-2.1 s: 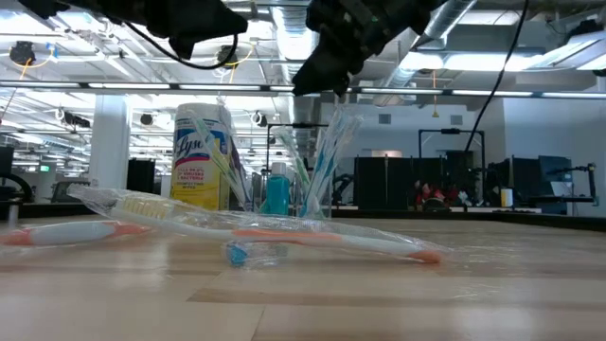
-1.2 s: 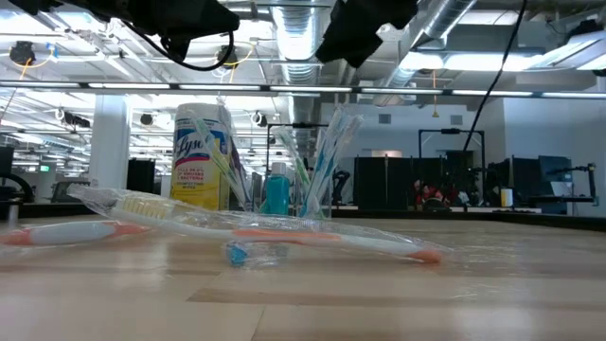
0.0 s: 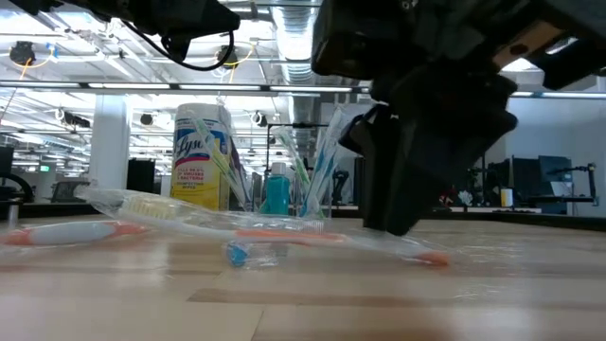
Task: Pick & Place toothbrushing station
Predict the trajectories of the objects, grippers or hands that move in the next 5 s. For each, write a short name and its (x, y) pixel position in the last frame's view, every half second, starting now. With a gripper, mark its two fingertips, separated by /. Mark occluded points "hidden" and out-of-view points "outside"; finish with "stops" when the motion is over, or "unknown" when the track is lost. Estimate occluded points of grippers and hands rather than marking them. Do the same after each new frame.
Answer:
wrapped orange toothbrush: (270, 231) (276, 233) (282, 234) (284, 185) (288, 90) (314, 35) (297, 9) (295, 3) (296, 2) (297, 2) (290, 11)
robot's left gripper: (239, 23)/(239, 22) (239, 23)/(239, 22) (239, 23)/(239, 22) (239, 23)/(239, 22) (240, 4)/(240, 3) outside outside outside outside outside outside
robot's right gripper: (389, 233)/(370, 234) (395, 255)/(377, 251) (396, 265)/(394, 264) (370, 198)/(369, 198) (358, 143)/(358, 143) (350, 76)/(350, 76) (321, 46)/(321, 47) (314, 35)/(314, 36) (310, 27)/(310, 27) (311, 29)/(311, 30) (311, 30)/(311, 34)

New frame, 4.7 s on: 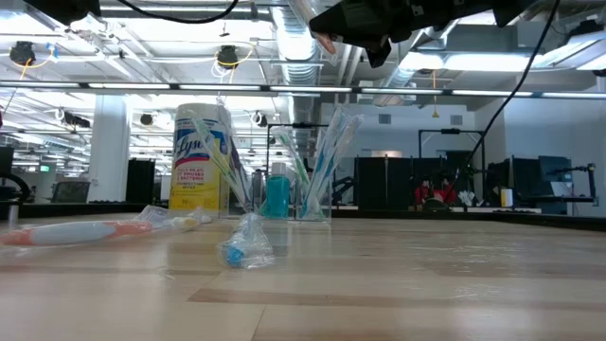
wrapped orange toothbrush: (297, 3) (285, 17) (272, 31) (262, 53) (255, 86) (249, 112) (247, 130) (247, 151) (246, 162) stops
robot's left gripper: outside outside outside outside (249, 27)/(249, 27) (248, 49)/(248, 49) (248, 61)/(248, 61) (255, 97)/(255, 97) (256, 105)/(256, 105) (254, 106)/(257, 106) (257, 96)/(266, 95)
robot's right gripper: (311, 30)/(311, 31) (311, 28)/(311, 36) (312, 41)/(313, 57) (313, 52)/(314, 68) stops

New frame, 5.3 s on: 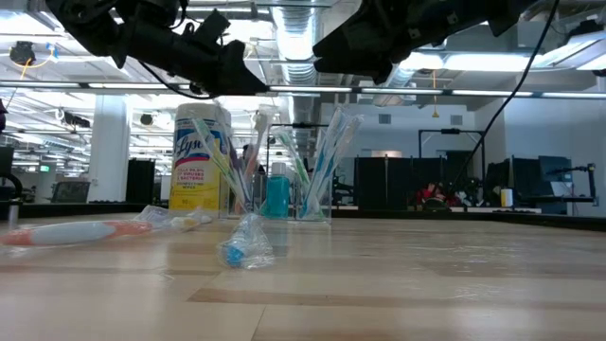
wrapped orange toothbrush: (99, 230) (99, 230) (99, 230) (99, 230) (99, 230) (99, 230) (104, 230) (116, 230) (141, 229) (181, 163) (202, 119)
wrapped blue toothbrush: (246, 242) (246, 242) (246, 242) (246, 242) (246, 242) (246, 242) (246, 242) (250, 242) (261, 240) stops
robot's left gripper: (256, 91)/(266, 89) (269, 68)/(271, 57) (263, 58)/(258, 38) (200, 92)/(187, 61) (139, 123)/(125, 86) (69, 217)/(59, 190) (64, 248)/(60, 228) (74, 244)/(73, 238) (82, 239)/(82, 238) (126, 178)/(126, 178) (160, 122)/(160, 121)
robot's right gripper: (313, 55)/(314, 68) (316, 60)/(317, 73) (316, 60)/(317, 73) (316, 61)/(317, 73) (316, 61)/(317, 73) (316, 61)/(317, 73) (316, 61)/(316, 72) (316, 61)/(316, 72) (316, 62)/(317, 72) (316, 62)/(316, 72) (309, 42)/(309, 54)

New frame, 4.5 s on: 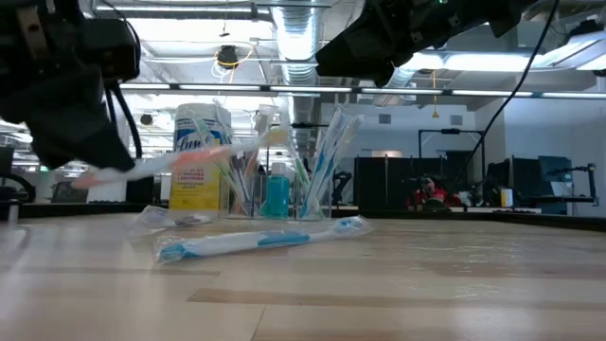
wrapped orange toothbrush: (184, 158) (203, 116) (222, 74) (230, 57) (229, 56) (275, 89) (292, 107) (297, 113) (309, 123) (314, 133) (315, 141)
robot's left gripper: (128, 173)/(128, 173) (162, 118)/(162, 118) (181, 81)/(181, 80) (183, 78)/(182, 77) (183, 77)/(183, 76) (189, 81)/(187, 65) (190, 67)/(186, 48) (190, 67)/(186, 50) stops
robot's right gripper: (316, 62)/(316, 72) (308, 39)/(309, 51) (305, 6)/(302, 24) (306, 4)/(303, 16) (303, 6)/(303, 6) (304, 8)/(304, 8) (300, 36)/(300, 36) (300, 35)/(300, 35) (313, 63)/(313, 63) (317, 63)/(317, 63) (320, 69)/(320, 69)

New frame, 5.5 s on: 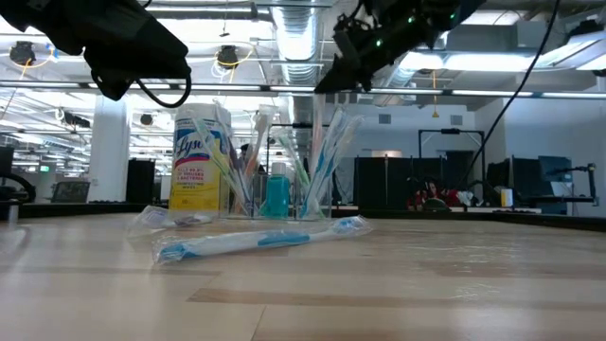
wrapped orange toothbrush: (316, 149) (315, 153) (314, 158) stops
robot's right gripper: (315, 90)/(315, 90) (309, 111)/(309, 111) (308, 110)/(308, 110) (306, 107)/(309, 110) (303, 98)/(308, 103) (301, 70)/(303, 78) (313, 74)/(311, 83) (335, 95)/(328, 103) (365, 172)/(358, 177) (373, 188)/(366, 193) (375, 213)/(370, 216)

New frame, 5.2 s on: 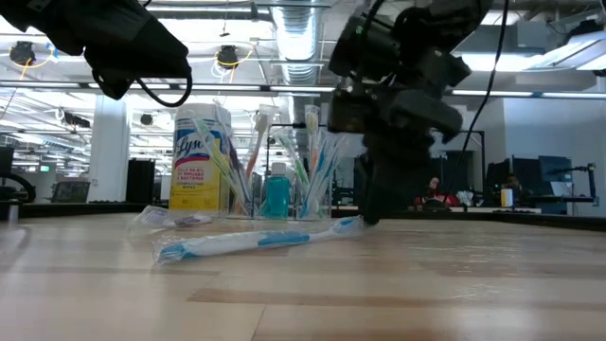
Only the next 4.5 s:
wrapped blue toothbrush: (261, 240) (261, 240) (267, 240) (294, 207) (320, 170) (326, 151) (313, 114) (297, 81) (290, 71) (286, 64)
robot's left gripper: (189, 70)/(186, 55) (189, 71)/(185, 56) (189, 71)/(185, 56) (189, 71)/(185, 56) (189, 71)/(186, 56) (195, 71)/(194, 58) (202, 56)/(203, 43) (245, 19)/(245, 3) (272, 23)/(271, 9) (276, 11)/outside
robot's right gripper: (371, 223)/(366, 226) (370, 228)/(365, 231) (364, 229)/(364, 229) (357, 194)/(357, 194) (349, 116)/(349, 116) (332, 82)/(332, 82) (313, 29)/(313, 29) (306, 12)/(306, 12) (301, 4)/(301, 4) outside

